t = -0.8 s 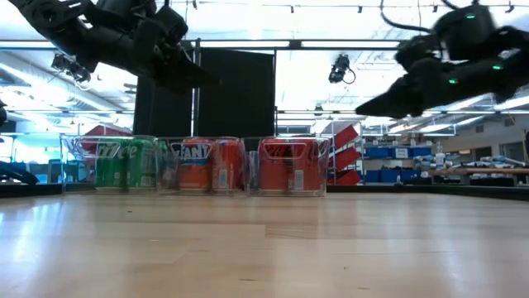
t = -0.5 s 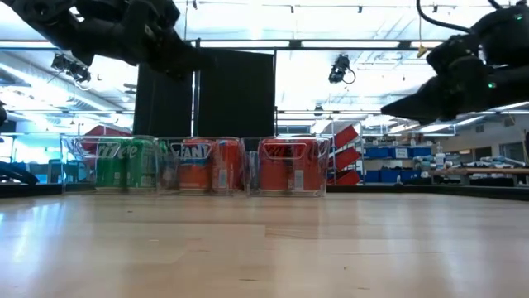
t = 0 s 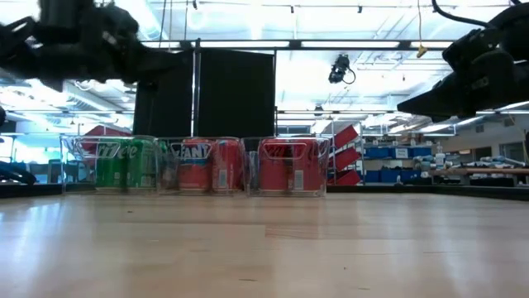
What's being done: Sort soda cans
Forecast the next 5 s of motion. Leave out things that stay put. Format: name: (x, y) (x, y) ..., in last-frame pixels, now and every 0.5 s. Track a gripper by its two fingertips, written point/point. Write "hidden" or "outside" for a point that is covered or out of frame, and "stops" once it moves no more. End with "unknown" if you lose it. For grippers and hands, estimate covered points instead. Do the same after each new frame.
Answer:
robot's left gripper: (185, 58)/(185, 58) (156, 68)/(156, 68) (142, 72)/(142, 72) (142, 66)/(142, 66) stops
robot's right gripper: (398, 110)/(398, 110) (403, 112)/(403, 112) (408, 99)/(408, 99) (402, 102)/(402, 102) stops

